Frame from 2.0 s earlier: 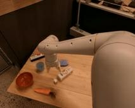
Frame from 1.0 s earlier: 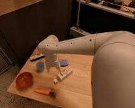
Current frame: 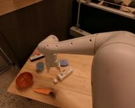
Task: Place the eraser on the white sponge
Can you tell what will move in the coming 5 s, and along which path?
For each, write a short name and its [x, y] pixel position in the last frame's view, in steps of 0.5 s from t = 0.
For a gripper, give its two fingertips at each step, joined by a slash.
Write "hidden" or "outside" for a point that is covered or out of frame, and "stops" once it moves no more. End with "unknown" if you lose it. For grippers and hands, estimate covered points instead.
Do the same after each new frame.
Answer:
robot's right gripper: [47, 71]/[60, 70] [47, 71]/[60, 70] [47, 71]/[60, 70] [47, 71]/[60, 70] [47, 71]/[60, 70] [47, 65]/[60, 63] [44, 54]/[56, 50] [38, 53]/[49, 48] [37, 54]/[47, 48] [38, 54]/[45, 46] [40, 54]/[44, 44]

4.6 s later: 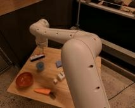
black and white eraser: [38, 58] [38, 58] [38, 58] [38, 58] [38, 58] [38, 58] [38, 58] [38, 58] [38, 58] [38, 57] [38, 50]
robot's right gripper: [39, 54]/[45, 46] [40, 54]/[44, 44] [38, 56]/[38, 46] [38, 56]/[35, 48] [39, 56]/[35, 49] [38, 58]/[34, 51] [38, 59]/[34, 52] [38, 59]/[34, 53] [38, 59]/[35, 55] [37, 57]/[37, 56] [38, 48]/[37, 48]

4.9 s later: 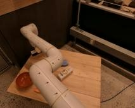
black and white eraser: [38, 52] [38, 45] [38, 42] [37, 38] [38, 39] [46, 50] [55, 63] [54, 56] [56, 51] [58, 50] [58, 52]
robot's right gripper: [38, 50]/[37, 50] [37, 44]/[37, 43] [38, 40]/[38, 40] [36, 37]/[36, 36] [37, 38]/[37, 38] [48, 55]/[48, 54] [53, 61]/[53, 61] [51, 54]/[51, 53] [54, 49]/[54, 48] [57, 48]/[57, 47] [57, 50]/[57, 49]

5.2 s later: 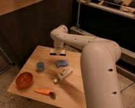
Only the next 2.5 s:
black and white eraser: [58, 53] [59, 55] [59, 57] [60, 59] [61, 60] [62, 62]
robot's right gripper: [57, 51]/[57, 50] [57, 52]/[57, 52] [57, 55]/[58, 54] [59, 57]/[59, 57] [59, 59]/[59, 58] [60, 60]/[60, 59]

